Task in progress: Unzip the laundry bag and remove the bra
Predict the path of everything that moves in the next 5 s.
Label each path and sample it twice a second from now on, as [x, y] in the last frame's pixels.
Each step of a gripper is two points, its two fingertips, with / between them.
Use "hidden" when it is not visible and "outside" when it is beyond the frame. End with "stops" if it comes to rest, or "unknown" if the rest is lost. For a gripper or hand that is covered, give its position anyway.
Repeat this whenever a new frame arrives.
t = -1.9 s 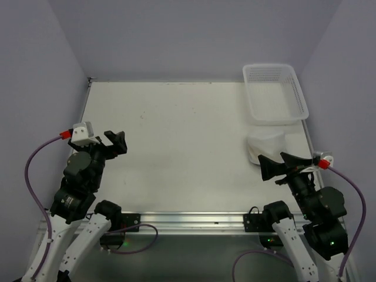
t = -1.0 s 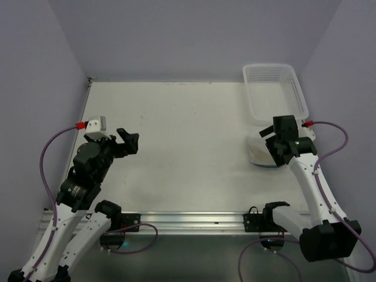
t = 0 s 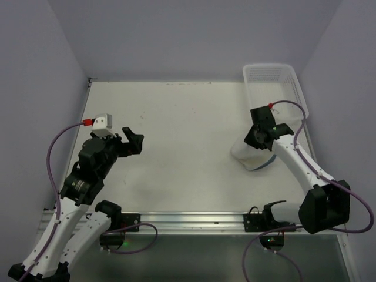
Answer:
white mesh laundry bag: [254, 152] [232, 137] [197, 137] [186, 142] [186, 143] [186, 143] [185, 138] [186, 135] [187, 135] [187, 135] [186, 143]
robot's left gripper: [122, 137]/[142, 135] [125, 139]/[145, 137] [111, 148]/[132, 143] [111, 150]/[132, 144] [133, 143]/[152, 139] [157, 138]/[173, 135] [166, 143]/[179, 141] [178, 155]/[189, 153] [161, 137]/[177, 136] [168, 128]/[181, 128] [180, 138]/[180, 138]
robot's right gripper: [249, 143]/[249, 143] [226, 128]/[226, 128] [190, 152]/[190, 152] [172, 165]/[178, 156] [187, 151]/[200, 143] [203, 152]/[215, 151] [194, 154]/[203, 156] [197, 137]/[206, 137] [202, 133]/[215, 132] [208, 148]/[222, 146] [195, 154]/[206, 151]

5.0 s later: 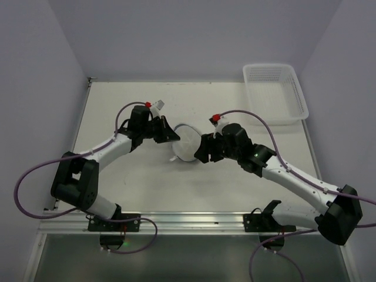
robot's right gripper: [195, 154]/[205, 151] [186, 154]/[193, 154] [188, 159]/[198, 160] [191, 158]/[200, 159] [206, 154]/[214, 155] [189, 164]/[194, 163] [189, 165]/[194, 163] [187, 165]/[192, 162] [187, 164]/[191, 162] [189, 160]/[189, 160] [202, 160]/[202, 160]

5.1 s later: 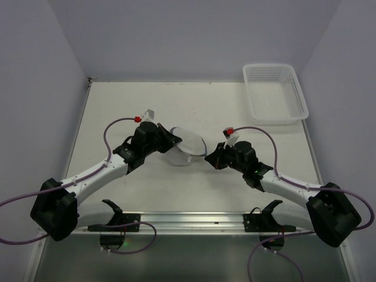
white mesh laundry bag: [186, 146] [189, 139] [183, 138] [179, 142] [186, 139] [196, 142] [196, 145] [193, 143] [191, 137] [190, 139] [189, 140]
robot's left gripper: [180, 139]/[180, 139] [170, 131]/[183, 123] [164, 151]/[176, 141] [173, 148]/[173, 148] [172, 137]/[172, 137] [165, 131]/[178, 123] [181, 143]/[184, 142] [177, 142]/[177, 142] [168, 126]/[182, 121] [176, 145]/[183, 140] [179, 142]/[179, 142]
robot's right gripper: [206, 158]/[206, 158] [194, 154]/[194, 154] [176, 157]/[176, 157] [184, 158]/[184, 158] [202, 148]/[202, 148] [180, 150]/[180, 150] [179, 152]/[179, 152] [212, 151]/[212, 151] [189, 151]/[189, 151] [179, 153]/[179, 153] [199, 154]/[199, 154]

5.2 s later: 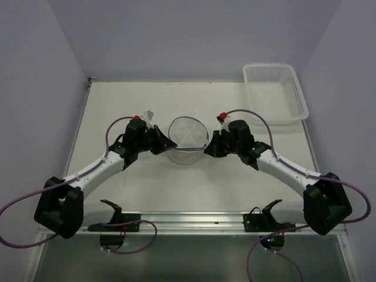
white mesh laundry bag: [188, 140] [188, 140] [187, 140] [188, 142] [188, 145] [188, 145] [187, 145] [188, 145] [190, 147] [196, 149] [204, 150]
robot's left gripper: [176, 145]/[176, 145] [158, 149]/[170, 143] [158, 154]/[168, 149] [166, 154]/[169, 152] [168, 152]/[168, 152] [168, 152]/[168, 152] [168, 152]/[168, 152] [167, 154]/[167, 154] stops
robot's right gripper: [205, 151]/[205, 151] [201, 132]/[215, 130] [172, 131]/[188, 122] [168, 133]/[184, 123] [177, 136]/[193, 126] [222, 138]/[242, 135] [193, 131]/[211, 126] [165, 138]/[184, 131] [180, 146]/[198, 140] [200, 138]/[219, 135] [236, 154]/[256, 157]

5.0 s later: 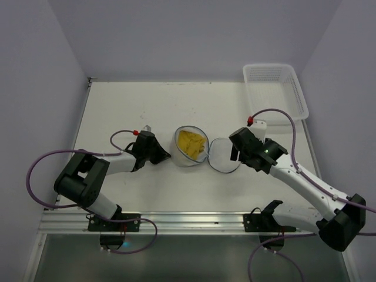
yellow bra: [191, 145] [193, 144] [193, 143] [193, 144] [193, 145] [190, 146] [189, 143] [191, 126] [251, 83] [265, 84] [266, 88]
robot's left gripper: [169, 155]/[169, 155] [169, 156]/[169, 156] [168, 157]/[168, 157] [167, 152]/[173, 148] [172, 154]/[175, 153] [174, 155]/[174, 155] stops
robot's right gripper: [237, 154]/[257, 157] [201, 142]/[215, 145] [191, 141]/[204, 144] [194, 135]/[207, 137] [200, 137]/[212, 140] [195, 142]/[203, 143] [194, 143]/[194, 143] [202, 124]/[202, 124] [265, 75]/[266, 75] [276, 80]/[276, 80] [269, 76]/[277, 91]

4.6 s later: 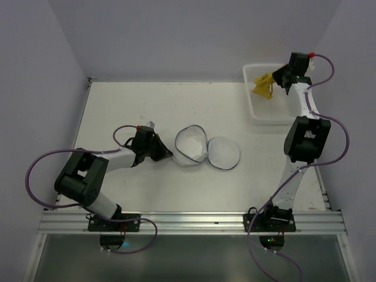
white mesh laundry bag: [206, 149] [206, 149] [205, 150] [204, 152] [205, 153] [206, 157] [204, 157] [202, 155] stops
white bra: [190, 148] [190, 148] [190, 149] [189, 151] [189, 152] [189, 154] [188, 152] [191, 140] [227, 104] [269, 83] [278, 93]
robot's right gripper: [274, 76]/[274, 76] [271, 78]/[280, 93] [212, 98]/[226, 101] [185, 147]/[196, 147] [188, 147]/[201, 147] [187, 155]/[200, 155] [190, 154]/[190, 154] [192, 146]/[192, 146] [233, 99]/[233, 99] [288, 79]/[289, 79] [281, 88]/[281, 88]

